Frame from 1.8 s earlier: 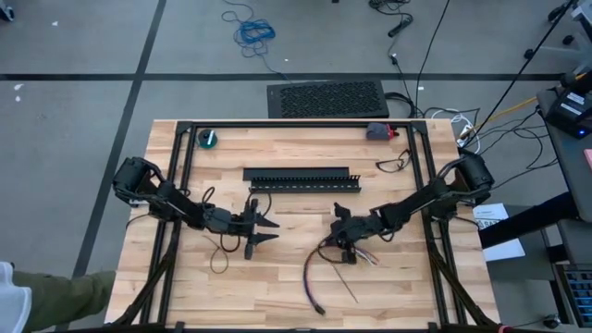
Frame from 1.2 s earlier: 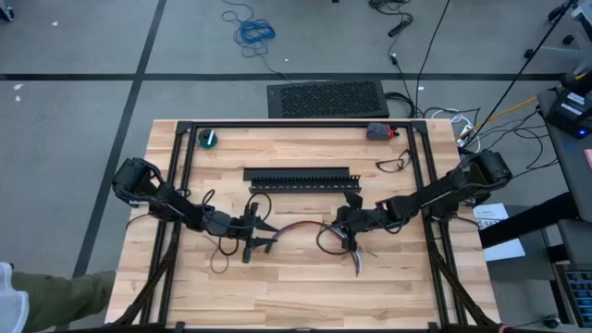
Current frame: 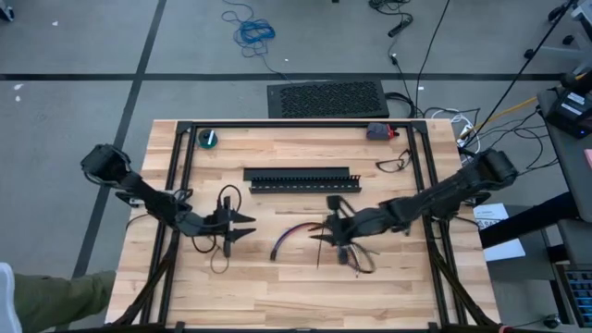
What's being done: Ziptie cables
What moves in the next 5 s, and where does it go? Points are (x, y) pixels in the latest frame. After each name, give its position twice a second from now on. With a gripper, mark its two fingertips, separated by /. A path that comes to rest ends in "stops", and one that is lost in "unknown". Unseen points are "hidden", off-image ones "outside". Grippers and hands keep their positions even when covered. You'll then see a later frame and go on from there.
looped black zip tie: (218, 256) (218, 256) (218, 256) (218, 256) (218, 256) (218, 256) (218, 256) (220, 253) (222, 255) (230, 269) (232, 272)
robot's left gripper: (255, 222)/(256, 231) (252, 237)/(251, 246) (246, 244)/(245, 253) (229, 250)/(228, 258) (212, 249)/(212, 255) (215, 243)/(214, 249) (218, 244)/(217, 250) (219, 241)/(219, 247) (223, 240)/(222, 248) (224, 245)/(223, 250) (232, 248)/(232, 248)
robot's right gripper: (309, 235)/(309, 230) (277, 241)/(276, 237) (282, 238)/(282, 234) (283, 238)/(282, 234) (282, 238)/(281, 233) (282, 238)/(281, 233) (282, 238)/(281, 234) (282, 238)/(281, 234) (282, 238)/(282, 234) stops

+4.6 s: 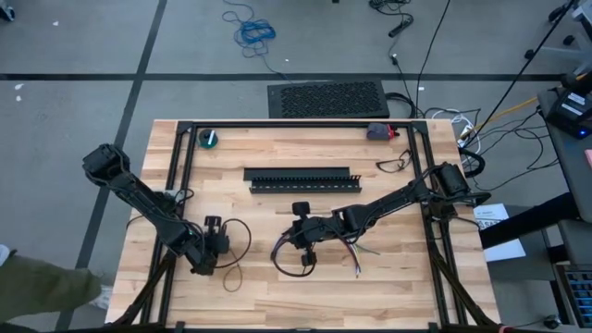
looped black zip tie: (231, 272) (232, 272) (233, 272) (233, 272) (233, 272) (233, 272) (233, 272) (234, 272) (238, 267) (247, 253) (256, 249)
black zip tie with long straight tail: (320, 246) (318, 245) (317, 245) (317, 245) (317, 245) (317, 245) (317, 245) (317, 245) (317, 245) (315, 244) (309, 241)
robot's left gripper: (224, 247)/(224, 250) (235, 247)/(235, 247) (246, 246)/(246, 246) (237, 248)/(237, 248) (234, 249)/(234, 249) (236, 248)/(235, 250) (240, 245)/(235, 250) (245, 254)/(239, 258) (244, 257)/(244, 257) (240, 242)/(240, 242) (241, 232)/(241, 232)
robot's right gripper: (283, 238)/(282, 234) (287, 241)/(286, 238) (303, 224)/(303, 222) (302, 229)/(302, 227) (307, 230)/(308, 228) (313, 229)/(313, 227) (313, 229)/(313, 227) (314, 233)/(314, 231) (314, 233)/(314, 231) (304, 229)/(304, 227) (264, 244)/(265, 237)

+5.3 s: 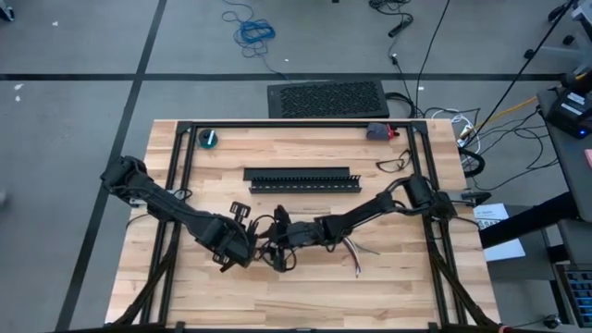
looped black zip tie: (260, 250) (263, 247) (262, 248) (263, 250) (271, 240) (272, 233) (271, 232) (272, 235) (272, 236) (269, 238) (265, 241)
robot's left gripper: (243, 230)/(243, 230) (246, 232)/(246, 232) (246, 234)/(246, 234) (240, 223)/(239, 231) (244, 223)/(246, 230) (257, 222)/(257, 230) (258, 220)/(259, 226) (259, 223)/(259, 229) (261, 222)/(261, 223) (258, 226)/(258, 226) (256, 229)/(256, 229)
robot's right gripper: (255, 246)/(256, 237) (257, 237)/(258, 232) (259, 234)/(259, 234) (256, 237)/(256, 237) (269, 227)/(269, 227) (265, 223)/(265, 223) (265, 221)/(265, 221) (265, 222)/(265, 222) (265, 221)/(265, 221) (272, 231)/(272, 226) (288, 238)/(285, 229)

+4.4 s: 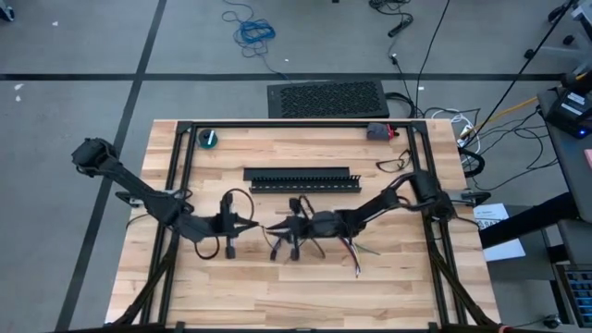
black zip tie with long straight tail: (304, 240) (308, 248) (313, 256) (307, 253) (307, 252) (303, 255) (299, 258) (297, 252) stops
robot's left gripper: (259, 224)/(259, 224) (256, 229)/(256, 229) (258, 229)/(258, 229) (260, 231)/(260, 231) (258, 226)/(258, 226) (258, 226)/(258, 226) (264, 222)/(264, 222) (269, 228)/(270, 228) (275, 229)/(275, 229) (273, 231)/(273, 232) (267, 230)/(267, 235)
robot's right gripper: (267, 230)/(267, 228) (288, 237)/(285, 228) (292, 241)/(290, 233) (292, 230)/(290, 222) (292, 227)/(292, 227) (290, 220)/(290, 220) (282, 230)/(282, 230) (279, 235)/(279, 227) (270, 230)/(270, 225) (270, 226)/(270, 226) (273, 230)/(273, 230)

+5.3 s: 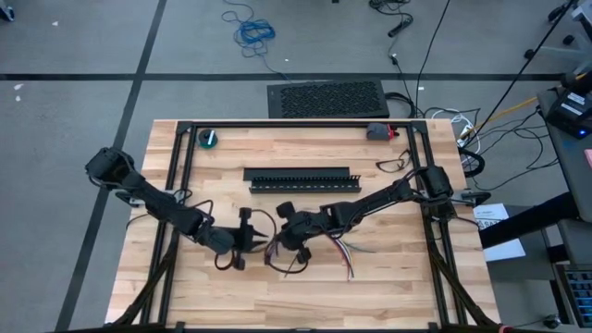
black zip tie with long straight tail: (299, 253) (304, 255) (305, 255) (306, 255) (307, 256) (308, 257) (309, 258) (312, 259) (314, 257) (313, 255) (308, 257)
robot's left gripper: (269, 237)/(268, 241) (277, 239)/(275, 245) (280, 240)/(276, 248) (279, 242)/(276, 247) (282, 244)/(280, 249) (281, 244)/(277, 249) (278, 246)/(278, 246) (280, 248)/(280, 249) (280, 245)/(280, 245) (282, 235)/(282, 235) (284, 228)/(284, 228)
robot's right gripper: (274, 239)/(274, 239) (276, 245)/(276, 245) (276, 244)/(276, 244) (275, 243)/(275, 243) (275, 243)/(275, 243) (276, 244)/(276, 244) (276, 243)/(276, 243) (276, 235)/(276, 235) (278, 231)/(278, 231) (292, 223)/(292, 215) (283, 230)/(283, 222)

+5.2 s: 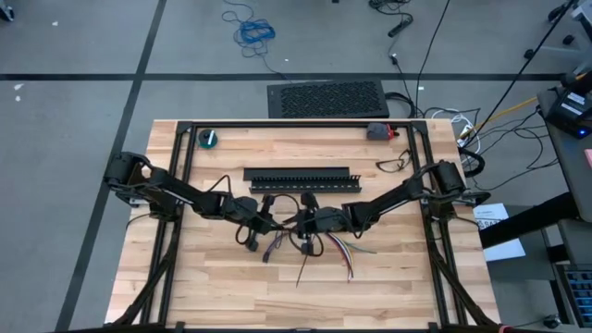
robot's left gripper: (283, 229)/(283, 229) (283, 229)/(283, 229) (283, 230)/(283, 230) (282, 232)/(282, 232) (283, 229)/(279, 239) (283, 232)/(278, 242) (282, 231)/(278, 239) (281, 232)/(278, 239) (280, 234)/(277, 241) (281, 239)/(278, 244) (279, 241)/(279, 242)
robot's right gripper: (282, 227)/(282, 222) (286, 230)/(286, 223) (283, 233)/(282, 226) (282, 228)/(282, 227) (282, 234)/(282, 234) (281, 235)/(281, 235) (280, 235)/(280, 235) (280, 239)/(280, 239) (279, 241)/(279, 241) (277, 240)/(277, 240) (277, 235)/(277, 235)

